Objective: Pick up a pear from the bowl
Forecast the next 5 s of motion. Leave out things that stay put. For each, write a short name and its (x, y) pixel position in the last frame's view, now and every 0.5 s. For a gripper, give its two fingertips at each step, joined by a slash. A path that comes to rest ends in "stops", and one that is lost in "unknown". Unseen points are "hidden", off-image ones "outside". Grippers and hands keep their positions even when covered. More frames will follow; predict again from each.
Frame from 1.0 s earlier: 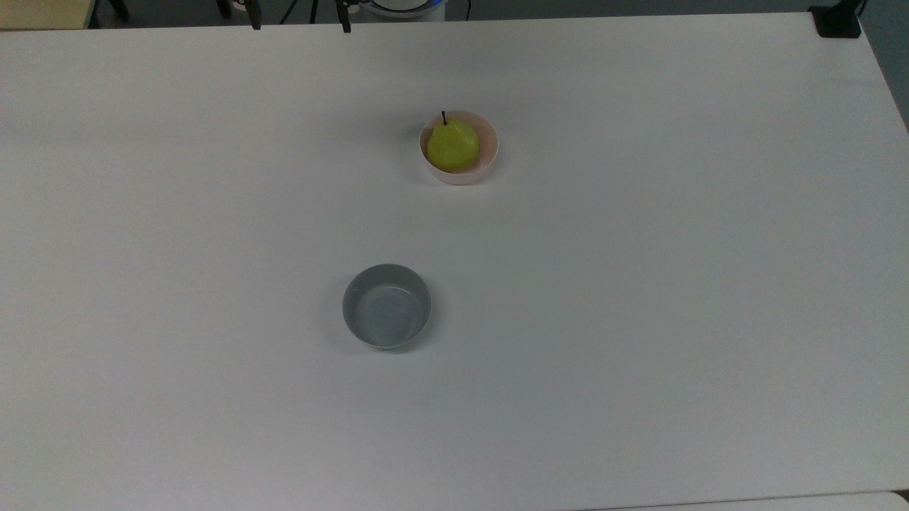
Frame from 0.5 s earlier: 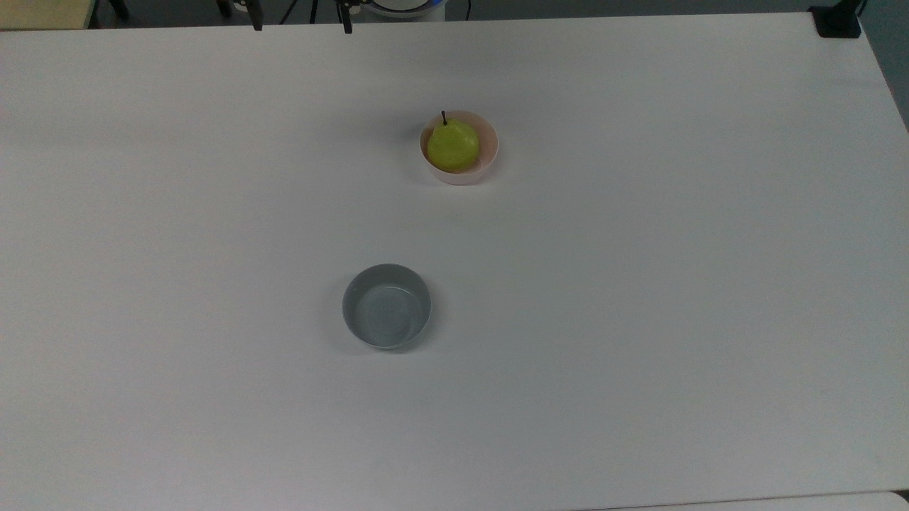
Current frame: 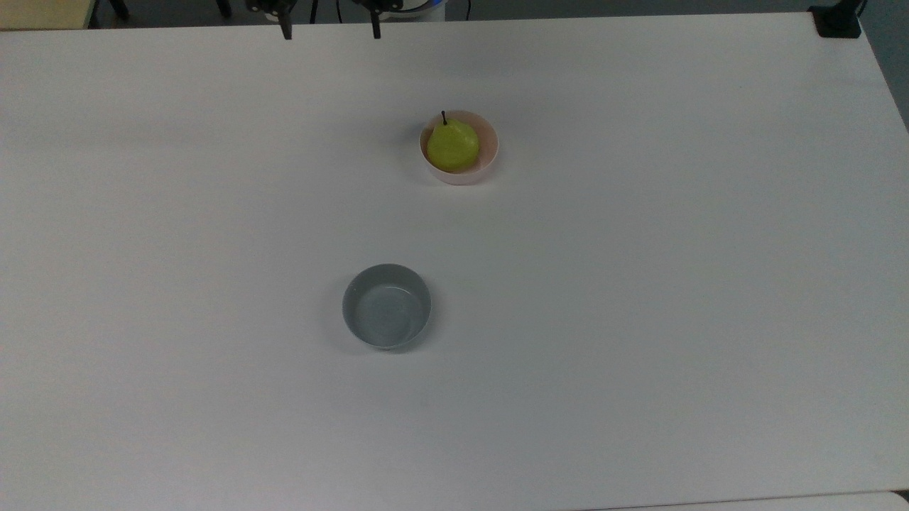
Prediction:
green pear: (453, 145) (453, 145) (453, 145) (453, 145) (453, 145) (453, 145) (453, 145) (453, 144) (452, 139) (452, 133) (454, 115)
gripper: (297, 35)/(375, 33) (377, 49)/(450, 39) (423, 90)/(485, 73) (426, 124)/(482, 106) (431, 141)/(479, 123) (436, 143)/(474, 129) (440, 142)/(474, 130) (440, 140)/(473, 128) (441, 132)/(469, 123) (440, 126)/(469, 117) (442, 104)/(474, 95)

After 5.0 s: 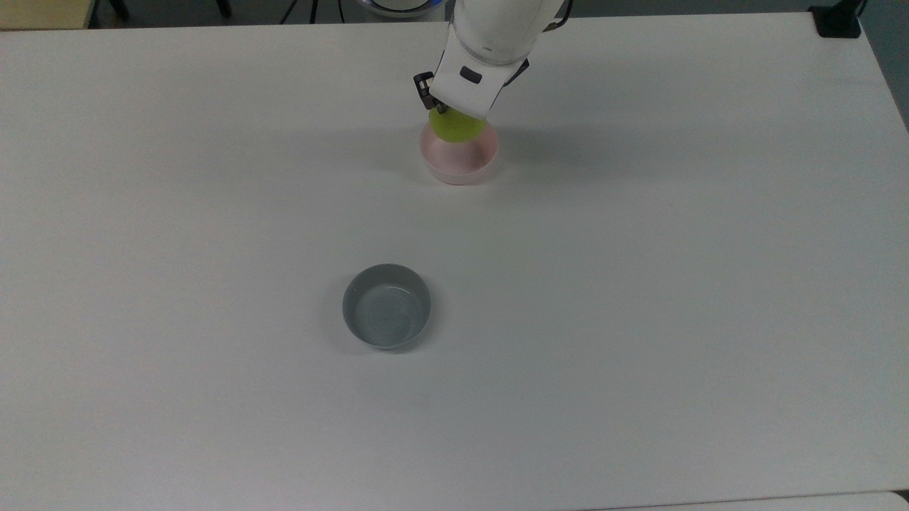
green pear: (456, 115) (376, 117) (300, 124) (287, 147) stops
gripper: (442, 105)/(475, 96) (356, 105)/(391, 98) (276, 118)/(310, 114) (266, 143)/(299, 140) (245, 137)/(304, 133) (312, 114)/(380, 111) (333, 94)/(410, 90) (302, 28)/(384, 28) (305, 14)/(386, 14) stops

